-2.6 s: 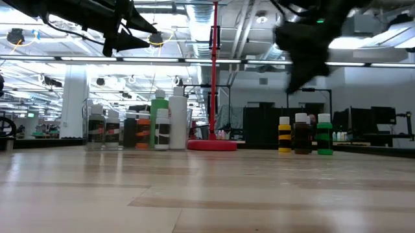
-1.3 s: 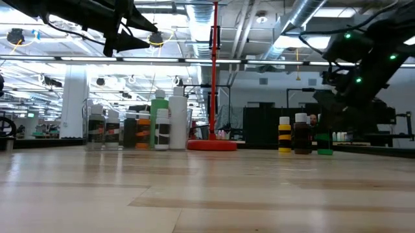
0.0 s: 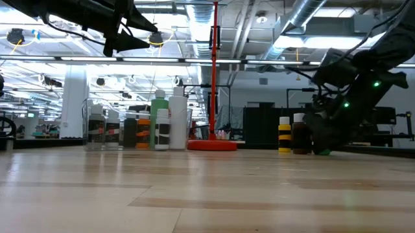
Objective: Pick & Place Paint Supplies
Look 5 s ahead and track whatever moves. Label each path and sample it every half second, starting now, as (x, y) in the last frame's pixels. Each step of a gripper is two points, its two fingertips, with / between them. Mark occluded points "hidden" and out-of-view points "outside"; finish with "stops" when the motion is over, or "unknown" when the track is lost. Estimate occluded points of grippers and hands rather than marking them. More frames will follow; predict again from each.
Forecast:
small green paint bottle with white cap: (322, 135) (327, 119) (276, 97) (222, 102) (186, 123) (150, 144) (148, 145) (145, 146) (146, 124) (156, 73) (171, 33)
robot's left gripper: (150, 45)/(158, 31) (150, 45)/(158, 31) (150, 45)/(158, 31) (150, 45)/(158, 31) (150, 46)/(158, 32) (150, 50)/(157, 36) (149, 55)/(156, 42) (148, 51)/(154, 37) (148, 51)/(154, 37) (151, 36)/(150, 14) (152, 33)/(148, 13)
robot's right gripper: (315, 153)/(321, 153) (333, 144)/(338, 146) (276, 110)/(279, 113) (189, 128)/(193, 129) (167, 148)/(173, 148) (177, 147)/(186, 146) (158, 104)/(168, 107) (145, 153)/(158, 153) (153, 152)/(158, 152) (172, 61)/(175, 65) (183, 35)/(184, 39)

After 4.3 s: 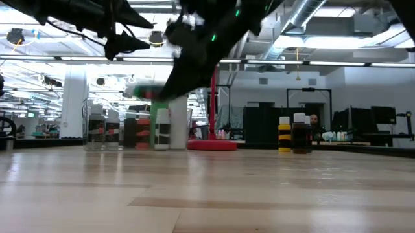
small green paint bottle with white cap: (148, 93) (168, 44) (169, 29) (167, 27) (167, 29) (167, 30) (170, 36) (145, 64) (140, 93) (141, 121) (129, 122)
robot's left gripper: (151, 47)/(154, 30) (149, 27)/(145, 6) (158, 39)/(153, 18) (160, 31)/(154, 11) (160, 33)/(157, 21) (161, 33)/(158, 24) (163, 41)/(162, 34) (139, 65)/(143, 61) (129, 88)/(134, 86) (135, 110)/(140, 111) (123, 111)/(129, 111)
robot's right gripper: (162, 102)/(165, 104) (184, 41)/(186, 45) (182, 34)/(183, 39) (181, 33)/(182, 38) (181, 33)/(182, 37) (182, 33)/(183, 40) (211, 26)/(212, 38) (253, 40)/(251, 51) (251, 41)/(250, 52) stops

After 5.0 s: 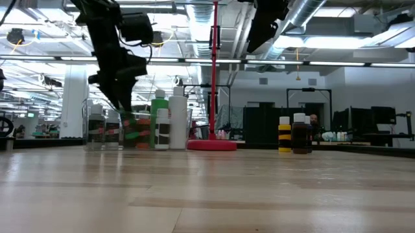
small green paint bottle with white cap: (129, 122) (114, 119) (112, 124) (111, 127) stops
brown paint bottle with white cap: (300, 134) (300, 134) (300, 134) (300, 134) (300, 134) (300, 134) (300, 134) (285, 114) (267, 89) (249, 65) (236, 51)
robot's left gripper: (123, 111)/(129, 111) (110, 108)/(115, 108) (108, 109)/(113, 110) (107, 115)/(112, 116) (107, 114)/(115, 116) (128, 85)/(137, 83) (135, 48)/(143, 41) (135, 45)/(143, 38) (135, 45)/(143, 38) (174, 23)/(176, 8) (210, 23)/(207, 1)
robot's right gripper: (249, 40)/(248, 51) (246, 38)/(245, 50) (245, 38)/(244, 49) (243, 37)/(243, 48) (243, 37)/(243, 49) (275, 73)/(284, 75) (305, 117)/(317, 118) (290, 143)/(304, 143) (292, 145)/(295, 145) (248, 78)/(250, 83) (231, 59)/(232, 65)

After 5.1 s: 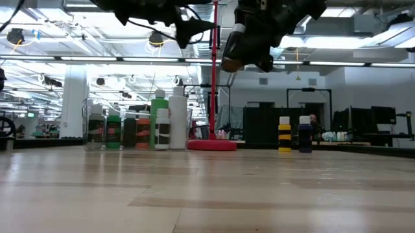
brown paint bottle with white cap: (234, 49) (235, 50) (236, 48) (235, 46) (232, 44) (234, 45) (233, 44) (228, 39) (186, 49) (144, 66) (134, 96)
robot's left gripper: (215, 25)/(211, 2) (234, 32)/(231, 7) (236, 39)/(235, 14) (236, 38)/(234, 14) (237, 37)/(236, 14) (248, 41)/(247, 17) (247, 33)/(246, 19) (243, 24)/(242, 15) (192, 24)/(194, 19) (149, 52)/(152, 49) (139, 81)/(142, 80)
robot's right gripper: (231, 59)/(232, 65) (230, 59)/(231, 65) (233, 60)/(233, 66) (230, 55)/(231, 62) (227, 53)/(227, 60) (231, 57)/(232, 64) (233, 57)/(233, 63) (233, 49)/(233, 66) (256, 37)/(257, 55) (253, 41)/(254, 57) (252, 43)/(255, 59)

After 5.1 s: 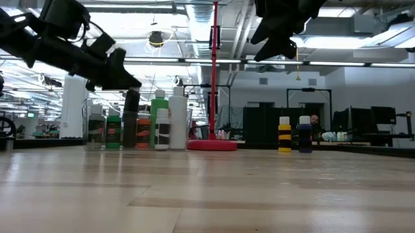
brown paint bottle with white cap: (132, 104) (133, 114) (132, 121) (129, 127) (141, 129) (144, 129) (144, 129) (142, 138) (140, 142) stops
robot's left gripper: (138, 86)/(141, 85) (141, 97)/(145, 97) (140, 102)/(144, 101) (139, 100)/(145, 100) (144, 76)/(151, 71) (143, 53)/(150, 43) (146, 40)/(153, 30) (151, 14)/(156, 1) outside (166, 25)/(166, 15) (154, 84)/(154, 81)
robot's right gripper: (252, 43)/(255, 59) (252, 43)/(255, 60) (252, 43)/(255, 59) (252, 43)/(255, 59) (261, 65)/(270, 77) (296, 84)/(308, 92) (324, 86)/(335, 92) (347, 102)/(362, 106) (347, 116)/(362, 118) (332, 110)/(345, 115) (331, 109)/(344, 114)

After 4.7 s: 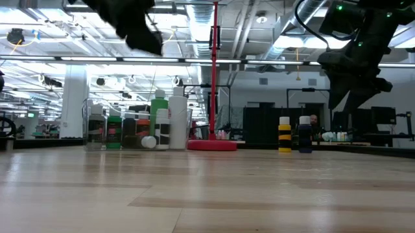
robot's left gripper: (163, 54)/(162, 48) (146, 89)/(146, 86) (147, 98)/(144, 96) (145, 115)/(141, 115) (145, 119)/(138, 120) (147, 121)/(140, 121) (147, 120)/(140, 120) (148, 120)/(140, 120) (148, 119)/(139, 121) (145, 134)/(134, 135) (143, 135)/(135, 136)
robot's right gripper: (330, 109)/(343, 115) (331, 108)/(344, 114) (331, 108)/(344, 114) (330, 108)/(343, 114) (325, 105)/(338, 112) (325, 105)/(338, 112) (325, 105)/(338, 112) (325, 105)/(338, 112) (325, 105)/(338, 112) (326, 114)/(339, 119) (315, 114)/(328, 120)

